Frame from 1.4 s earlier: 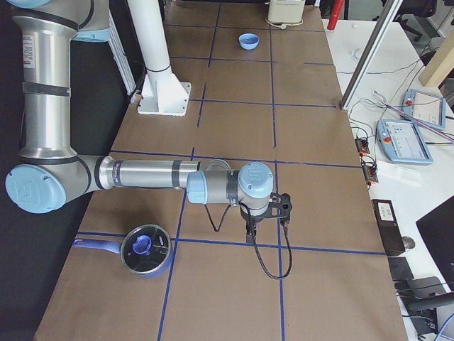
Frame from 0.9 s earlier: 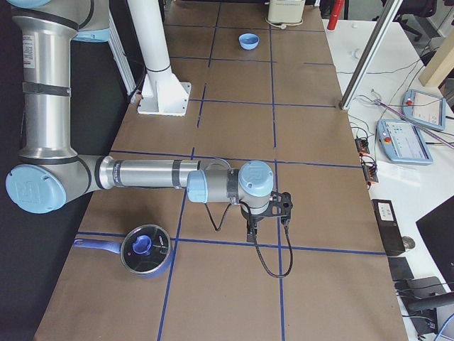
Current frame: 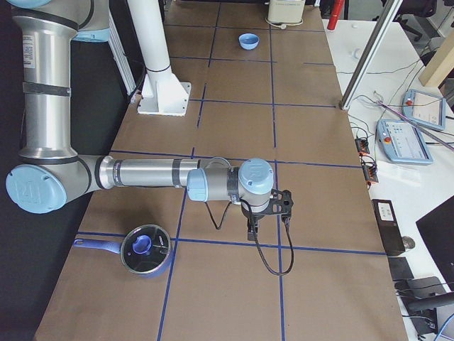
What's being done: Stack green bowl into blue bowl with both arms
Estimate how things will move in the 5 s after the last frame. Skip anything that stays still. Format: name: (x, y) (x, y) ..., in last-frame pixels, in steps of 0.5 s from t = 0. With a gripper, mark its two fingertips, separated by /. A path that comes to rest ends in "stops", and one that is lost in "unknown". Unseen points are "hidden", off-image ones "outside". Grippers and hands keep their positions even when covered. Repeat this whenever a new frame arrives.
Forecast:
blue bowl: (249, 41) (249, 41) (249, 41) (249, 41) (249, 41) (249, 41) (249, 41) (253, 46) (259, 54) (262, 63) (257, 75)
robot's left gripper: outside outside outside/(253, 0) (252, 6)/(252, 10) (250, 21)/(250, 26) (249, 31)/(250, 36) (249, 34)/(250, 38) (249, 36)/(249, 36) (255, 40)/(255, 40) (256, 64)/(256, 64) (249, 83)/(250, 83)
robot's right gripper: (254, 209)/(253, 234) (260, 204)/(259, 229) (261, 202)/(260, 227) (262, 195)/(262, 220) (264, 193)/(263, 218) stops

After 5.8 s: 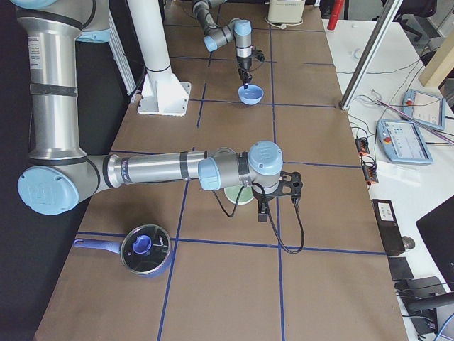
green bowl: (239, 193) (239, 193) (239, 193) (239, 193) (239, 193) (241, 190) (244, 185) (249, 176) (261, 137) (260, 107) (256, 90)
robot's left gripper: (246, 88)/(246, 88) (246, 84)/(249, 88) (250, 63)/(257, 68) (249, 40)/(255, 45) (251, 26)/(255, 33) (251, 25)/(255, 31) (251, 24)/(254, 31) (250, 21)/(252, 28) (249, 15)/(249, 23) (250, 8)/(248, 17) (254, 7)/(252, 15)
robot's right gripper: (264, 191)/(263, 216) (264, 192)/(263, 216) (262, 191)/(261, 215) (252, 187)/(250, 208) (243, 190)/(241, 210) (242, 195)/(239, 212) (241, 202)/(240, 205) (245, 189)/(245, 190) (260, 149)/(260, 150) (263, 116)/(263, 117) (250, 97)/(249, 97)

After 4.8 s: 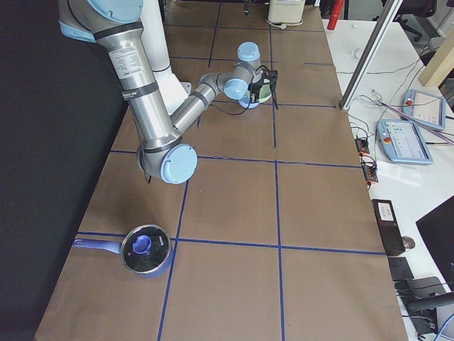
green bowl: (259, 92) (252, 88) (248, 85) (249, 85) (250, 87) (249, 91) (249, 94) stops
robot's left gripper: (251, 6)/(248, 15) (256, 8)/(254, 16) (257, 5)/(256, 14) (257, 4)/(256, 13) (257, 4)/(256, 13) (257, 4)/(256, 13) (257, 4)/(256, 13) (259, 1)/(257, 10) outside/(257, 2) outside outside
robot's right gripper: (257, 102)/(257, 103) (244, 96)/(244, 96) (244, 95)/(244, 96) (245, 95)/(245, 96) (247, 92)/(247, 93) (247, 93)/(247, 94) (249, 89)/(245, 99) (256, 93)/(252, 108) (262, 131)/(264, 148) (256, 184)/(260, 205) (252, 204)/(255, 228)

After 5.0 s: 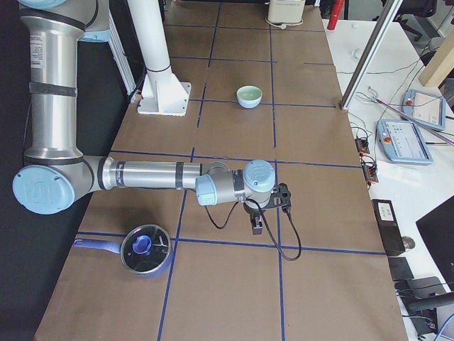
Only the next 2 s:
robot's right gripper: (252, 205)/(255, 229) (249, 211)/(251, 235) (244, 217)/(244, 242) stops

